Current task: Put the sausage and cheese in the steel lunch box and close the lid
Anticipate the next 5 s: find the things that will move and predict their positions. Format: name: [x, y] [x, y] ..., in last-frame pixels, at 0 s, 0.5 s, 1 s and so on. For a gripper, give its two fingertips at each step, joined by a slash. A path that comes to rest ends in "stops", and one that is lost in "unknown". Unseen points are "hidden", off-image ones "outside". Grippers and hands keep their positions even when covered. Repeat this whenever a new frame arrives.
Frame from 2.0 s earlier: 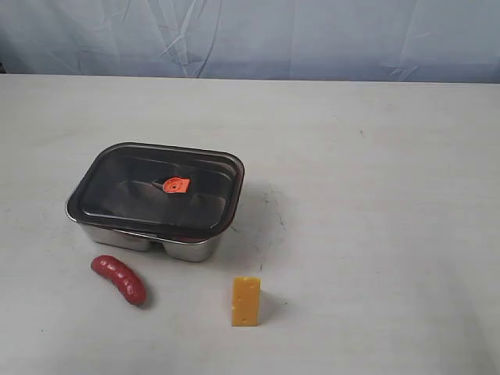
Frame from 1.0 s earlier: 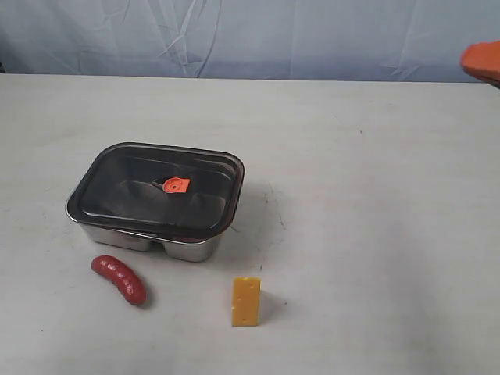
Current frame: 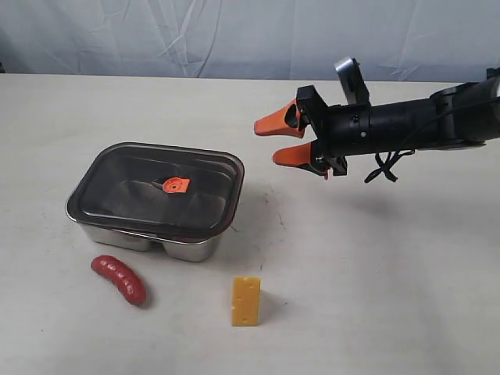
transparent lid with orange seal: [156, 190] [156, 190] [156, 190] [153, 187] [149, 186] [146, 185] [155, 123] [260, 75] [338, 101] [347, 149] [334, 191]
robot's right gripper: [256, 128]/[275, 157] [238, 149]/[260, 176] [220, 160]/[244, 186] [210, 165]/[233, 191] [218, 176]/[224, 183] [218, 175]/[221, 178] [217, 121]/[220, 124] [330, 20]/[336, 19] [408, 91]/[412, 84] [371, 130]/[373, 124] [303, 213]/[304, 210]

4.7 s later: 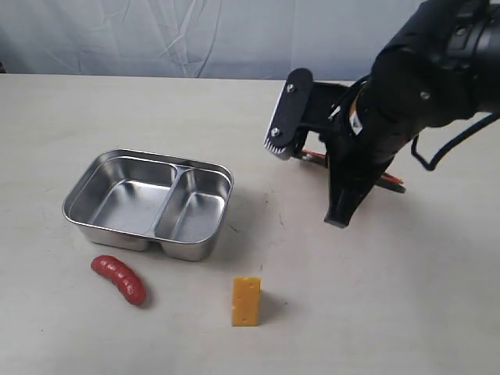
transparent lid with orange seal: [349, 169] [324, 206] [311, 226] stops
robot's left gripper: outside outside outside outside outside outside [33, 63]/[34, 64] [116, 200]/[119, 240] [135, 247]/[105, 286] [138, 264]/[106, 296] [138, 275]/[111, 301]
robot's right gripper: [338, 171]/[340, 166] [291, 242]/[291, 240] [276, 263]/[288, 235] [262, 192]/[262, 192] [297, 240]/[297, 240] [322, 292]/[322, 292] [313, 262]/[313, 262] [313, 264]/[313, 264] [317, 269]/[317, 269] [323, 289]/[323, 289] [324, 292]/[324, 292]

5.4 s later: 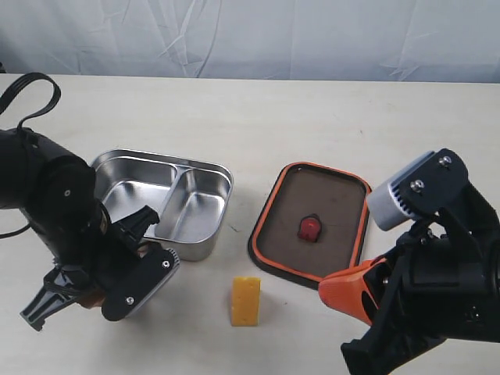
red sausage: hidden hidden [133, 159] [136, 169] [140, 185] hidden hidden hidden hidden hidden hidden
robot's left gripper: [130, 283]/[108, 304] [176, 239]/[158, 264] [137, 145]/[137, 171] [147, 166]/[154, 189] [129, 166]/[148, 195] [167, 174]/[192, 191] [207, 265]/[245, 298] [209, 263]/[257, 278] [220, 269]/[268, 289] [221, 267]/[268, 284] [225, 259]/[272, 275]
robot's right gripper: [324, 293]/[324, 293] [325, 292]/[325, 292] [325, 292]/[325, 292] [323, 294]/[323, 294] [324, 296]/[324, 296] [336, 265]/[336, 265] outside outside stops

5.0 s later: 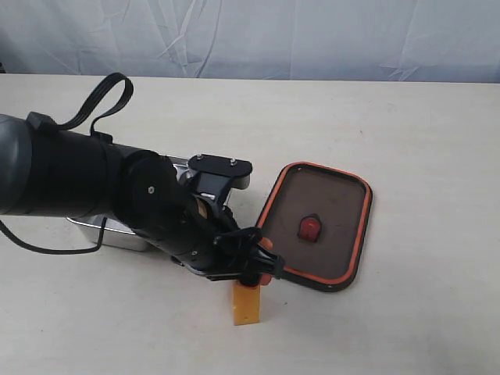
yellow cheese wedge: [246, 300] [246, 300] [245, 301] [241, 306] [229, 323] [216, 334] [227, 300] hidden hidden [196, 204] [200, 203]
robot's left gripper: [225, 259]/[272, 275] [228, 286]/[274, 306] [234, 282]/[275, 301] [231, 288]/[267, 307] [218, 305]/[251, 332] [211, 308]/[242, 340] [222, 280]/[253, 312] [211, 189]/[239, 221] [184, 153]/[213, 175] [180, 164]/[209, 186] [168, 172]/[203, 197]

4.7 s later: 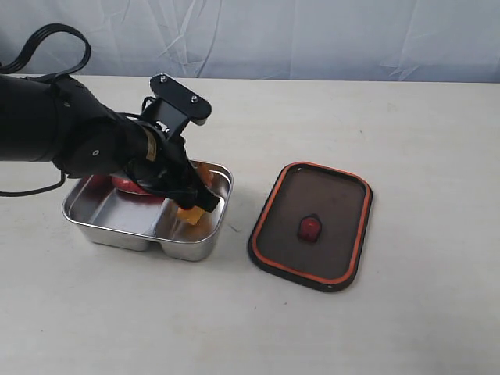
transparent lid with orange seal: [311, 226] [311, 226] [311, 226] [311, 226] [311, 226] [311, 229] [325, 215] [313, 171] [275, 152] [235, 155] [207, 149]
robot's left gripper: [176, 164]/[211, 190] [171, 170]/[190, 183] [155, 159]/[156, 159] [119, 188]/[119, 188] [119, 188]/[119, 189] [119, 188]/[120, 188] [129, 194]/[129, 195] [165, 157]/[207, 161] [183, 140]/[223, 136] [178, 131]/[219, 127] [186, 123]/[196, 123]
robot's right gripper: outside outside [431, 188]/[431, 188] [391, 180]/[416, 179] [344, 210]/[376, 214] [351, 220]/[364, 222] [368, 216]/[378, 216] [367, 142]/[377, 143] [321, 130]/[331, 131] [279, 137]/[289, 137] [262, 133]/[271, 134]

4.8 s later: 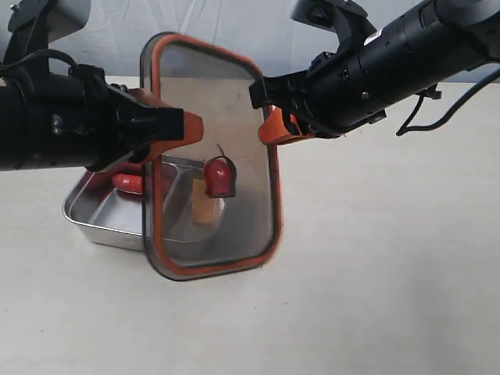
transparent lid with orange seal: [211, 156] [201, 138] [191, 120] [175, 102] [164, 85] [166, 78] [180, 57] [188, 47] [192, 41] [197, 38] [206, 42]
robot's left gripper: [187, 128]/[203, 128] [182, 119]/[192, 119] [174, 101]/[184, 101] [162, 91]/[173, 97] [151, 60]/[159, 74] [147, 65]/[154, 80] [157, 41]/[164, 57] [162, 30]/[169, 47] [163, 28]/[170, 45] [165, 24]/[172, 41] [180, 30]/[187, 47]
robot's right gripper: [263, 135]/[273, 136] [262, 131]/[274, 133] [319, 91]/[358, 94] [391, 67]/[436, 73] [366, 47]/[406, 71] outside/[328, 47] outside/[292, 42] outside/[292, 41] outside/[291, 41] outside/[288, 41] outside/[292, 25]

